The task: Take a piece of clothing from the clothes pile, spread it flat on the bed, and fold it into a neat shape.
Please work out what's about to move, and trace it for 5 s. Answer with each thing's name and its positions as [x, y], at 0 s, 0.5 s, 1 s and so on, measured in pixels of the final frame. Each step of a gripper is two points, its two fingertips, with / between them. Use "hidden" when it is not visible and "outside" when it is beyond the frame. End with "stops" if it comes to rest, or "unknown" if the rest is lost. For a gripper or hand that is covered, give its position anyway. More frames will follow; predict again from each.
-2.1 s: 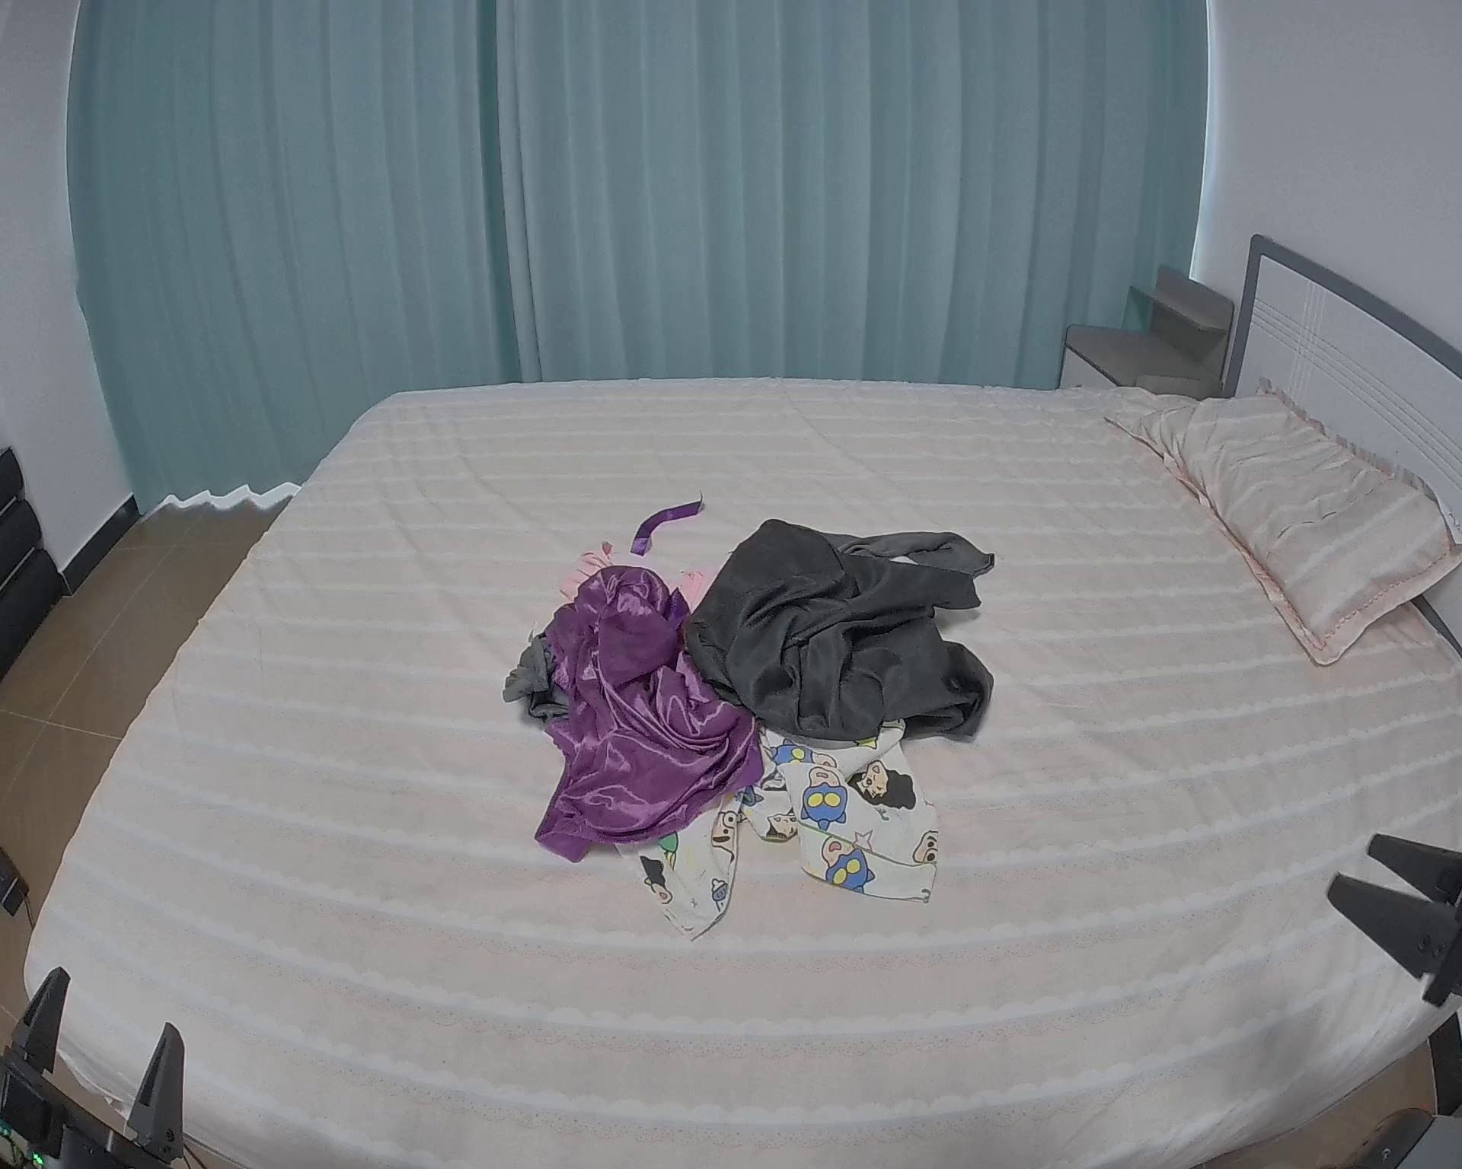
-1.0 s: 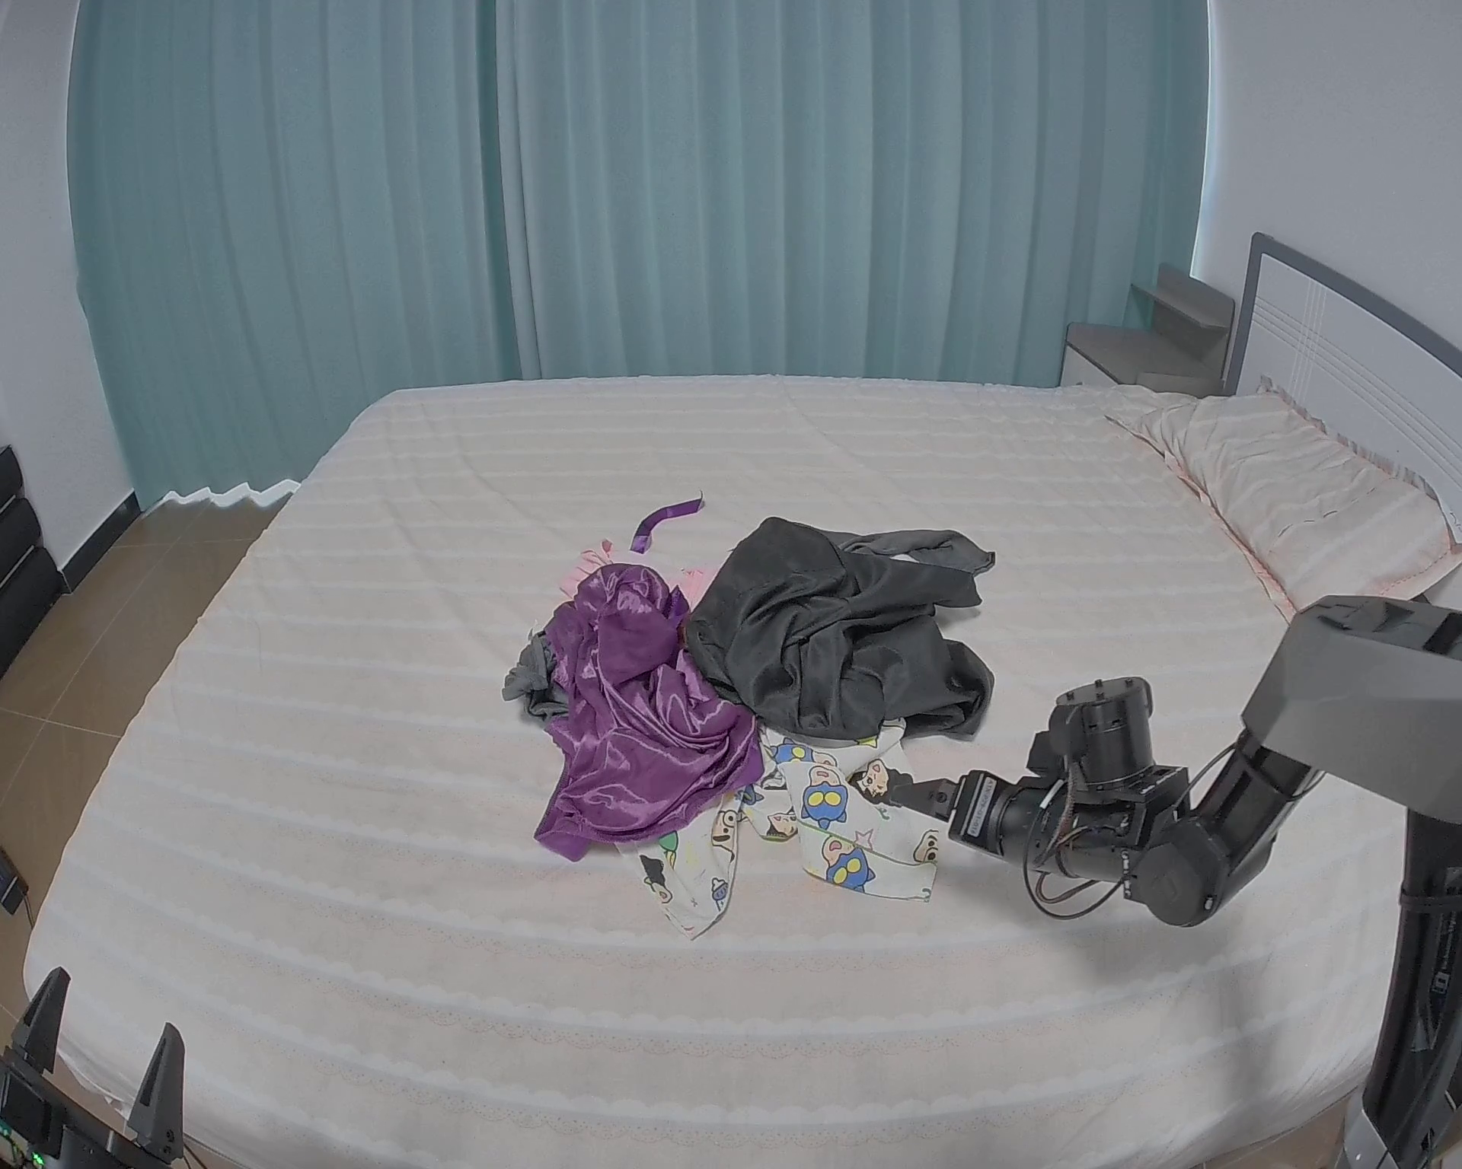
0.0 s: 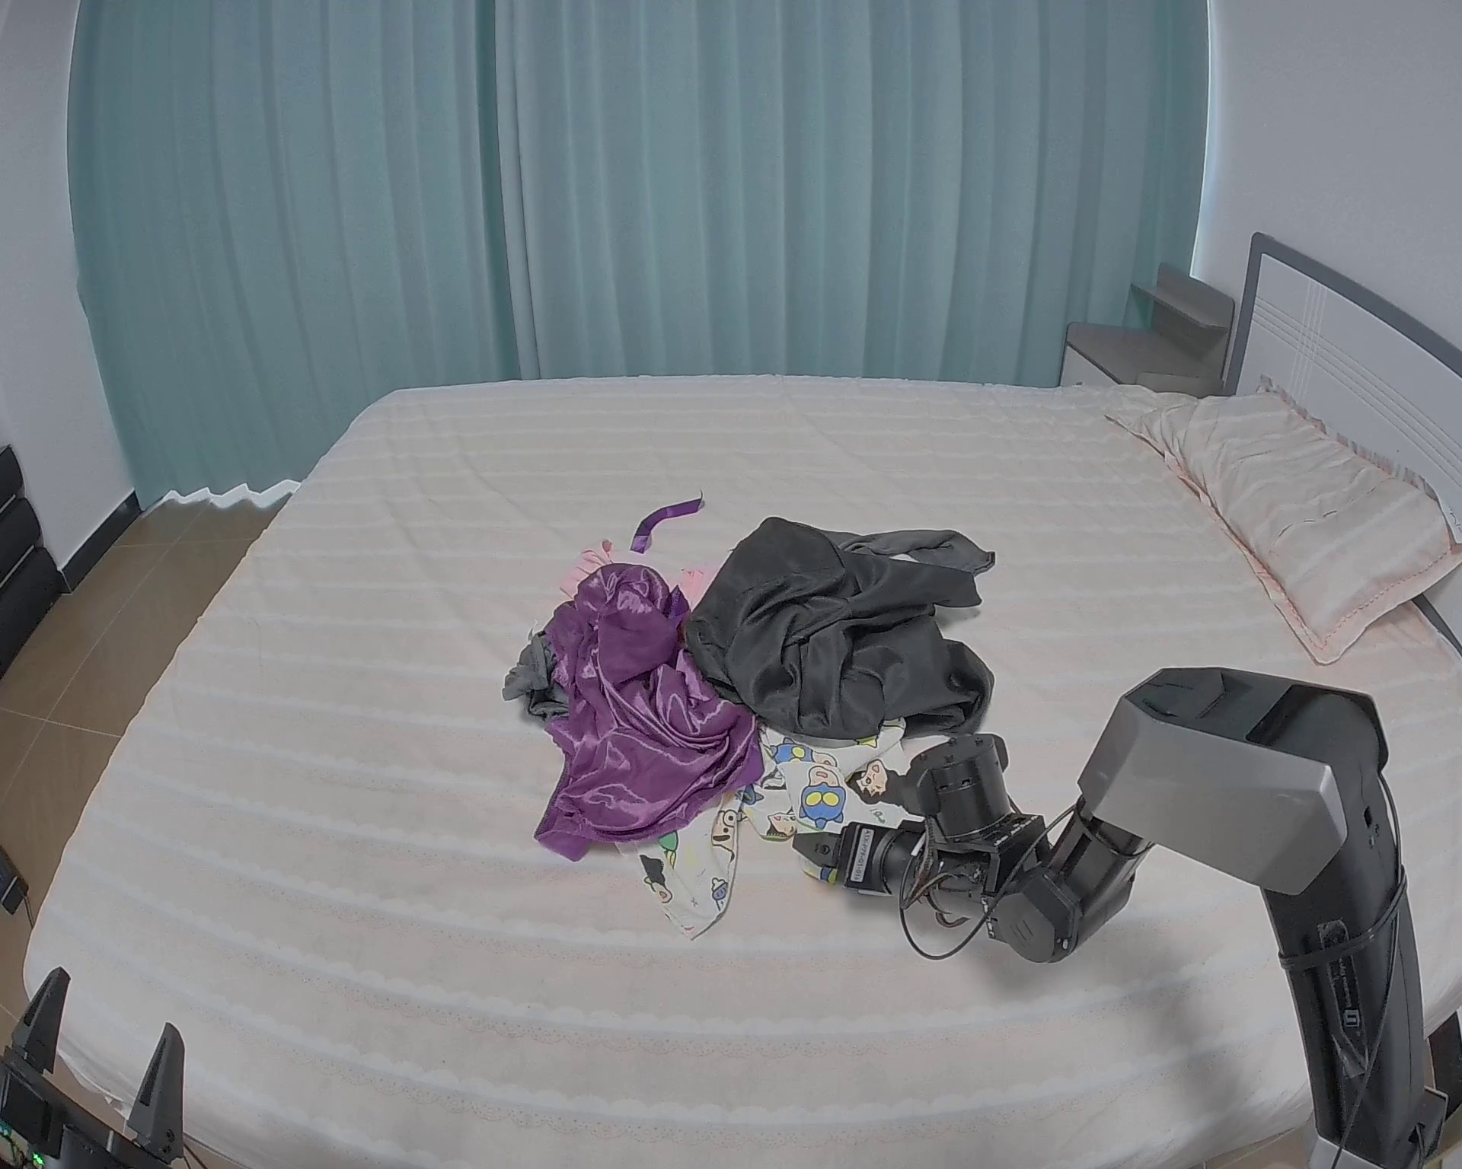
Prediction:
white cartoon-print pajama shirt: [783, 792] [782, 792] [790, 798] [834, 826] [868, 804] [866, 799] [864, 794] [866, 786] [880, 766] [886, 754] [861, 759]
robot's left gripper: [66, 973]/[169, 1026] [66, 973]/[170, 1026] [66, 973]/[169, 1026] [51, 955]/[150, 1012] [69, 798]/[156, 899] [349, 700]/[472, 758] [644, 757]/[783, 786] [689, 735]/[827, 741] [665, 763]/[786, 761] [639, 837]/[749, 827] [671, 839]/[675, 838]
robot's right gripper: [804, 837]/[892, 853] [846, 848]/[851, 849] [884, 850]/[889, 850] [982, 731]/[985, 731] [1049, 629]/[1050, 629] [1039, 603]/[1040, 604] [1011, 601]/[1013, 602] [1012, 575]/[1013, 576] [1061, 504]/[1062, 505] [1073, 474]/[1074, 476] [1072, 512]/[1073, 513]

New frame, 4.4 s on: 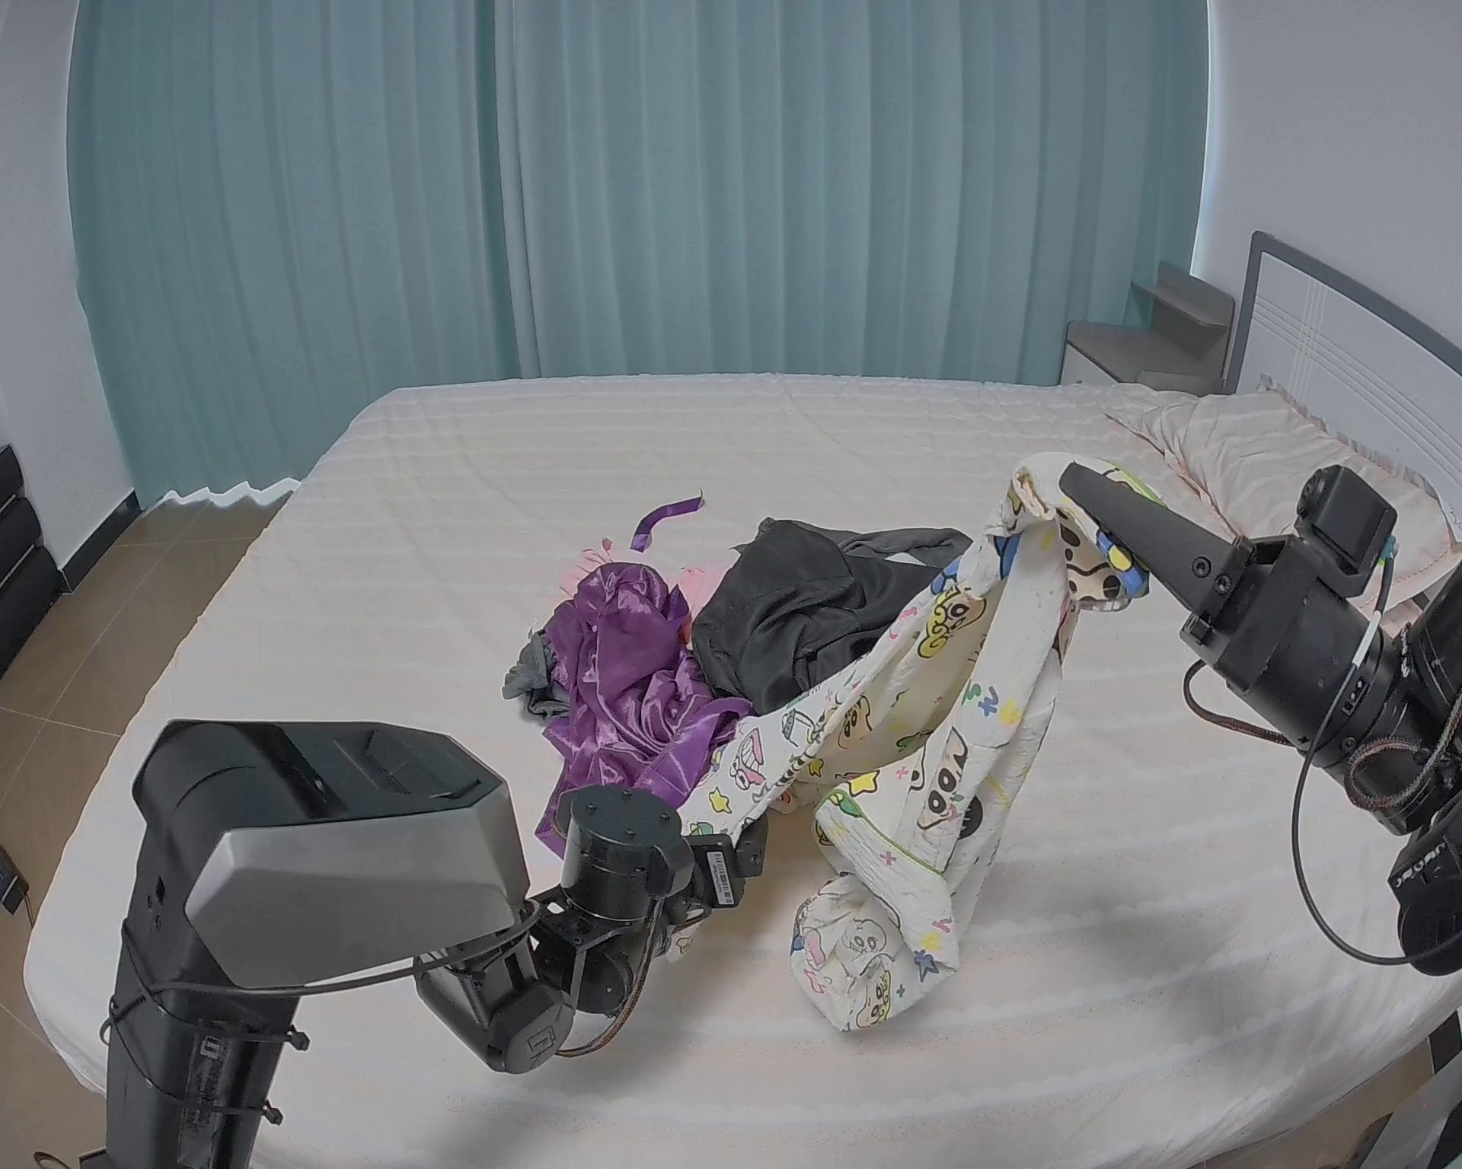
white cartoon-print pajama shirt: [891, 753] [866, 758] [841, 763] [816, 734] [788, 783] [777, 842] [779, 825] [772, 807] [768, 800] [753, 814] [738, 820]
robot's left gripper: [641, 823]/[753, 815] [676, 845]/[688, 843] [613, 751]/[618, 750] [485, 554]/[490, 551] [476, 592]/[481, 589] [535, 689]/[540, 686] [528, 684]/[534, 681] [519, 670]/[524, 667] [515, 660]/[519, 657] [511, 653]/[516, 649] [505, 640]/[510, 637]
robot's right gripper: [1073, 474]/[1073, 476] [1071, 502]/[1072, 503] [1051, 547]/[1053, 549] [1081, 425]/[1083, 429] [1046, 488]/[1047, 493] [907, 666]/[910, 668] [914, 657]/[916, 660] [924, 641]/[926, 644] [931, 634]/[933, 637] [938, 629]/[941, 632] [945, 621]/[946, 624]

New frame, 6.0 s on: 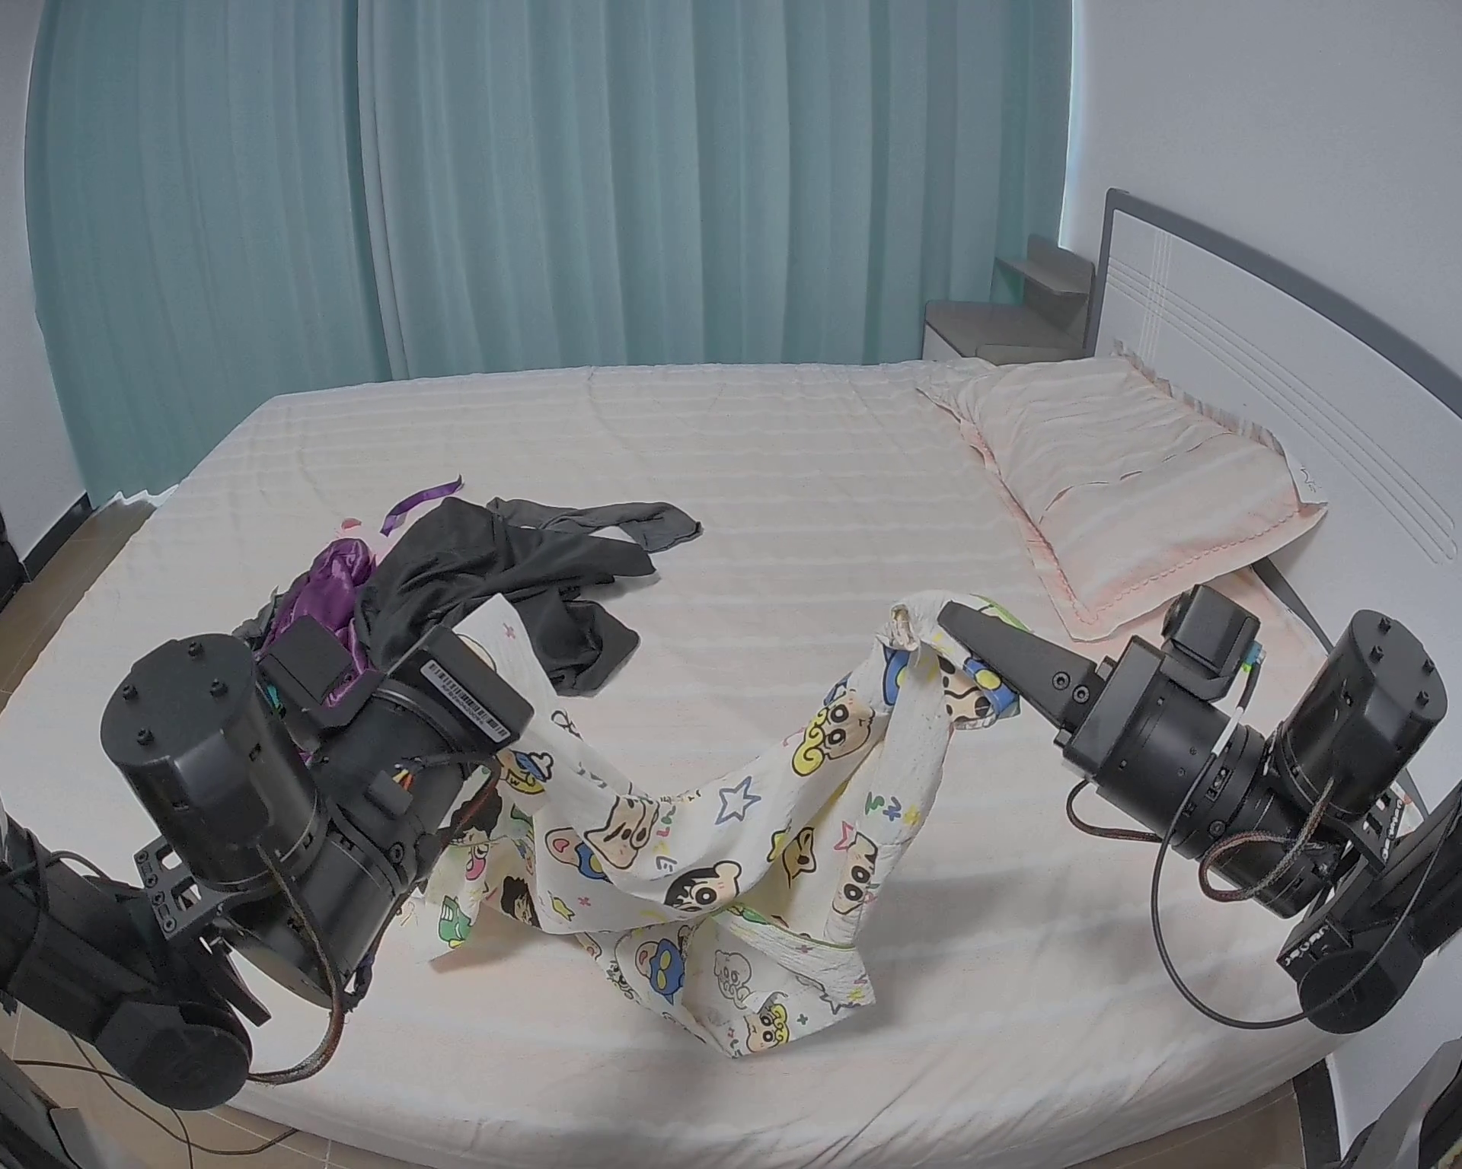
white cartoon-print pajama shirt: [708, 826] [708, 830] [702, 818] [692, 797] [683, 776] [675, 747] [688, 700] [716, 693] [726, 735] [728, 776] [727, 793]
robot's left gripper: [496, 615]/[500, 611] [496, 617]/[501, 613] [495, 617]/[500, 613] [470, 596]/[474, 592] [429, 559]/[433, 555] [388, 524]/[392, 519] [301, 450]/[304, 445] [294, 477]/[298, 472] [392, 534]/[395, 530] [408, 559]/[411, 555] [415, 573]/[418, 569]
robot's right gripper: [951, 615]/[952, 618] [948, 618]/[950, 621] [946, 621]/[948, 624] [952, 613]/[954, 616] [973, 592]/[974, 595] [982, 568]/[983, 571] [1117, 361]/[1115, 367] [1108, 285]/[1108, 291] [1008, 371]/[1010, 375] [1014, 432]/[1017, 436] [1010, 444]/[1012, 448]

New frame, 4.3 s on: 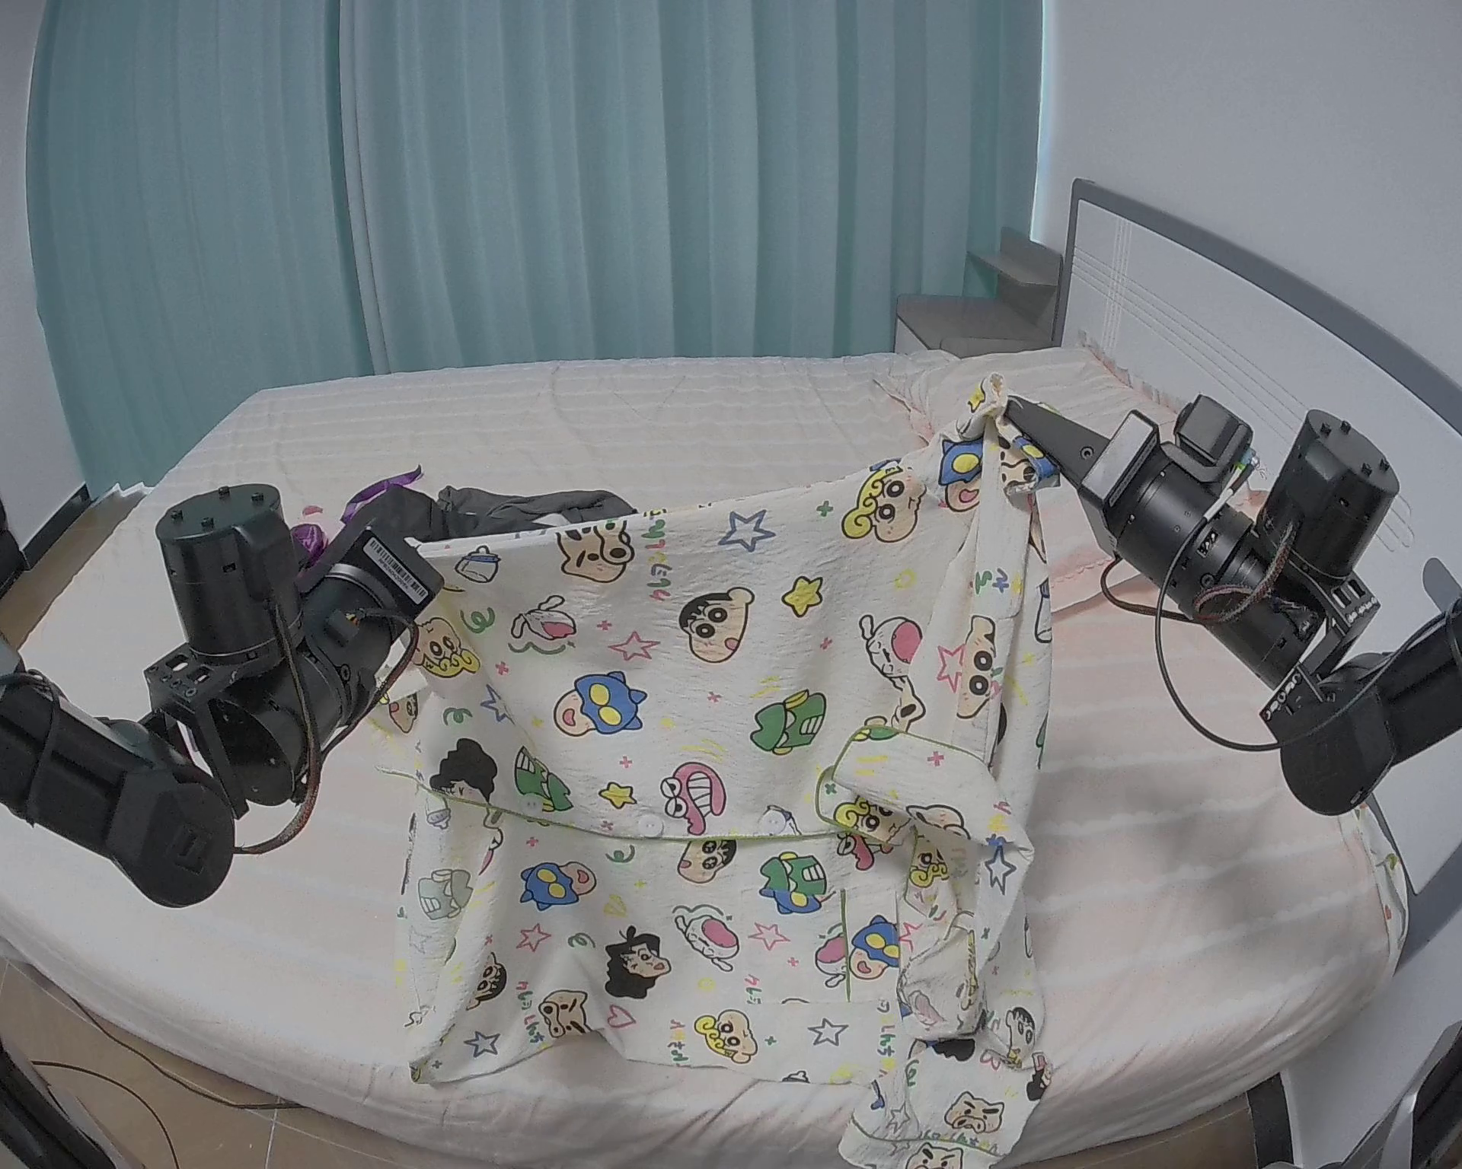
white cartoon-print pajama shirt: [729, 769] [727, 787] [725, 806] [722, 829] [720, 852] [724, 863] [720, 886] stops
robot's left gripper: [406, 555]/[409, 551] [416, 571]/[420, 567] [417, 584]/[420, 581] [443, 612]/[446, 609] [482, 650]/[486, 647] [499, 669]/[502, 666] [445, 691]/[514, 629] [403, 668]/[468, 603] [381, 715]/[446, 637] [383, 809]/[441, 716] [377, 822]/[431, 725]
robot's right gripper: [1012, 408]/[1014, 412] [1011, 441]/[1013, 445] [1003, 456]/[1005, 460] [999, 485]/[1002, 488] [975, 540]/[978, 543] [969, 564]/[972, 567] [939, 540]/[993, 593] [965, 597]/[1021, 649] [967, 738]/[1039, 770] [903, 871]/[991, 875] [896, 897]/[974, 893]

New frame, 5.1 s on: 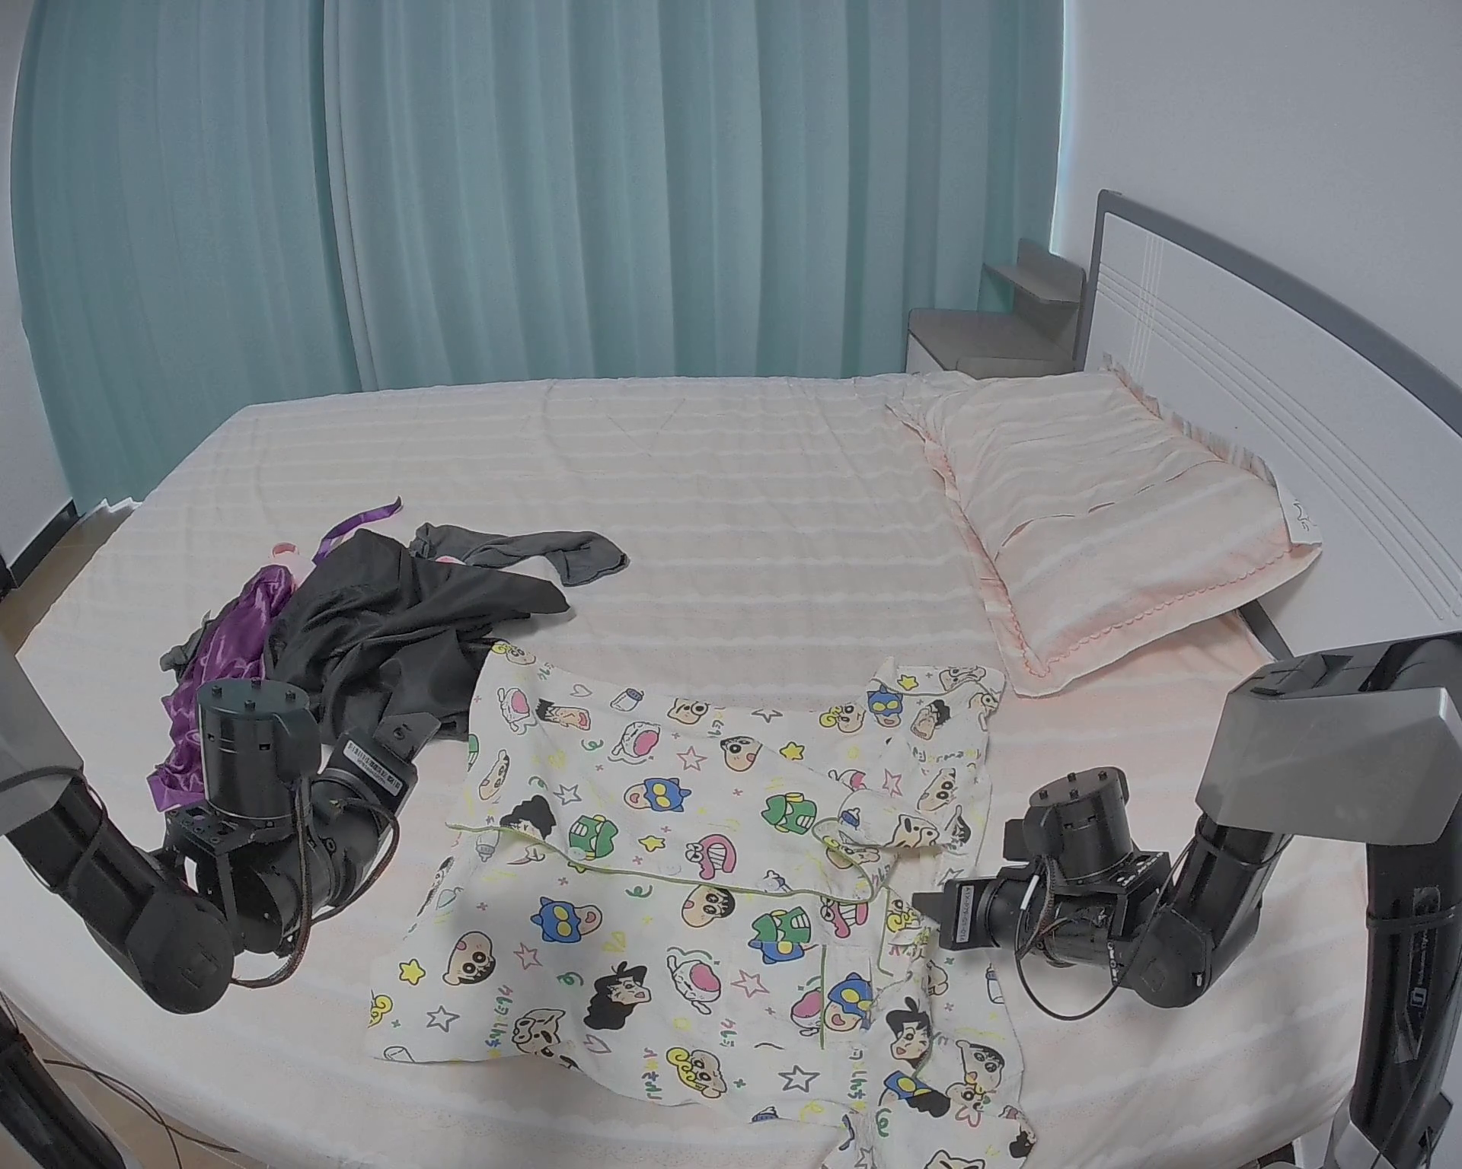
white cartoon-print pajama shirt: [720, 890] [735, 891] [751, 893] [758, 893] [758, 893] [758, 883] [758, 870] [759, 864] [760, 846] [761, 835] [761, 835]
robot's left gripper: [377, 823]/[431, 726] [377, 827]/[431, 731] [378, 830]/[432, 734] [378, 834]/[433, 738] [378, 842]/[434, 748] [391, 873]/[449, 783] [388, 891]/[440, 804] [397, 928]/[454, 846] [402, 937]/[460, 855] stops
robot's right gripper: [919, 895]/[961, 893] [1037, 833]/[1041, 833] [1102, 825]/[1105, 826] [1104, 825]/[1148, 842] [1107, 803]/[1174, 832] [1069, 823]/[1135, 856] [1053, 860]/[1121, 889] [1023, 967]/[1097, 973] [1012, 983]/[1087, 985] [992, 1008]/[1066, 1005] [1043, 1010]/[1046, 1009]

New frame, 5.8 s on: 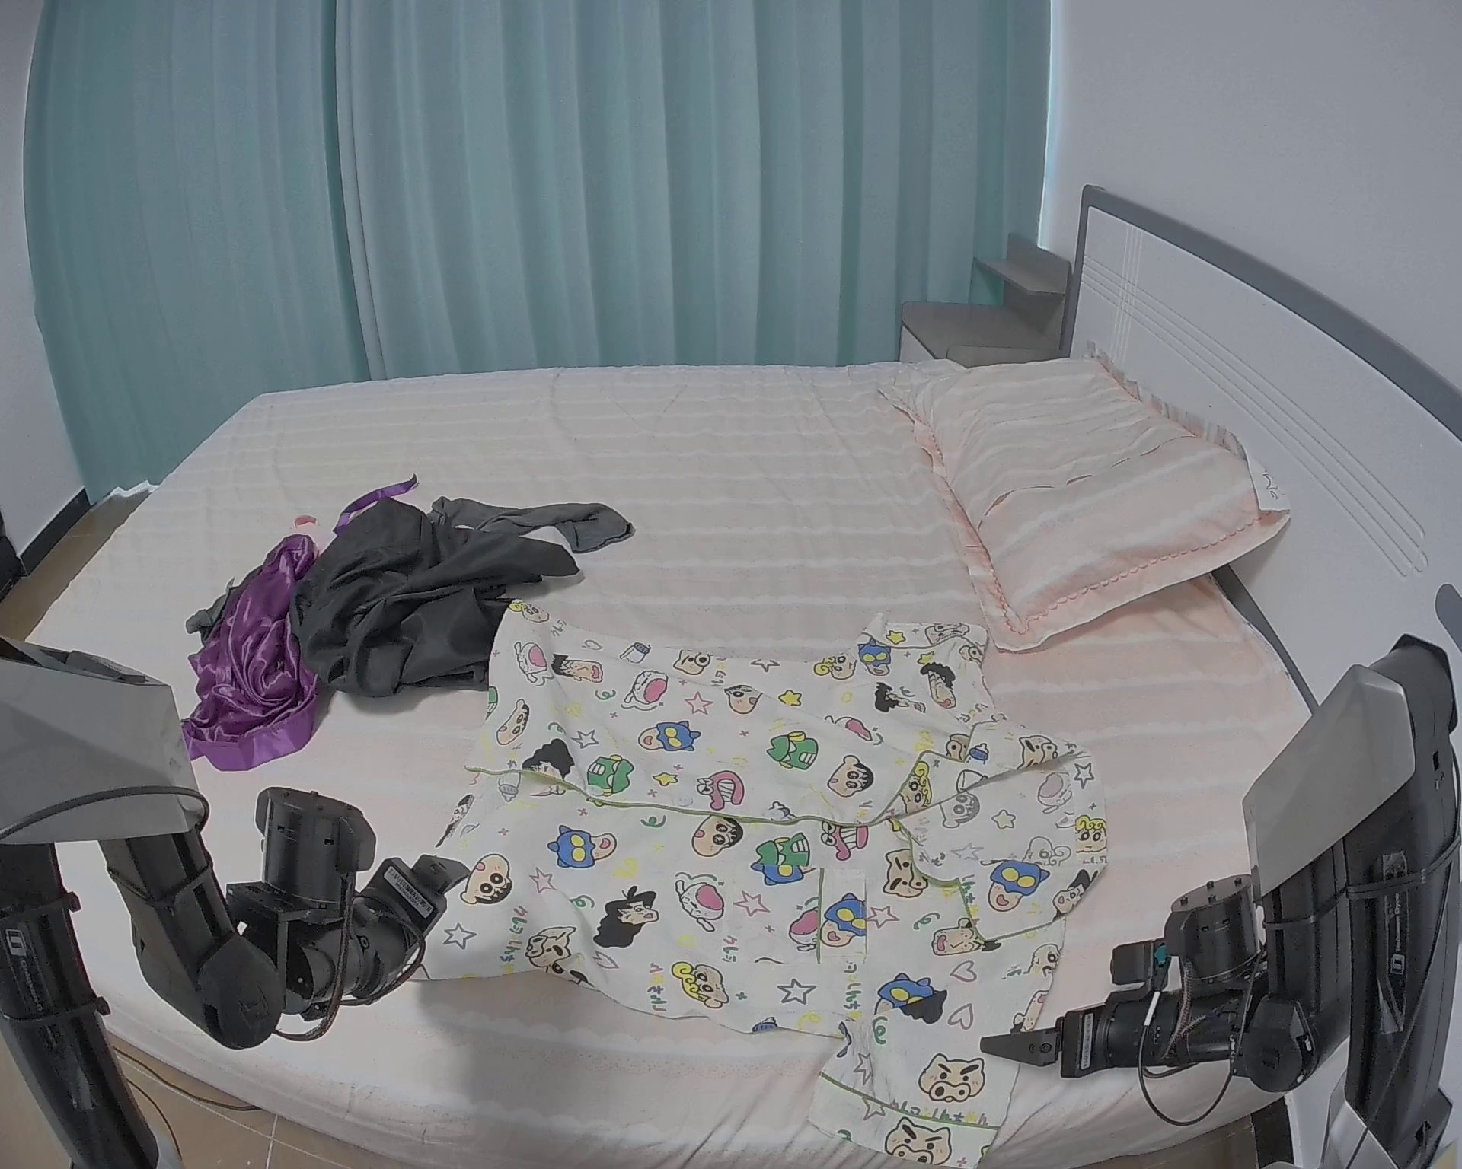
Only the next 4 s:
white cartoon-print pajama shirt: [761, 833] [761, 808] [761, 795] [762, 795] [765, 797] [765, 797] [765, 797] [765, 810] [765, 836]
robot's left gripper: [403, 951]/[463, 873] [404, 948]/[463, 869] [405, 947]/[463, 867] [405, 947]/[463, 869] [404, 948]/[462, 869] [404, 950]/[462, 871] [376, 904]/[425, 820] [372, 901]/[419, 816] [379, 891]/[428, 809]
robot's right gripper: [988, 1043]/[1061, 1027] [971, 1055]/[1046, 1042] [929, 1027]/[1008, 1023] [972, 1038]/[976, 1037] [1019, 1033]/[1022, 1032] [1005, 1057]/[1057, 1040] [981, 1022]/[1063, 1003] stops

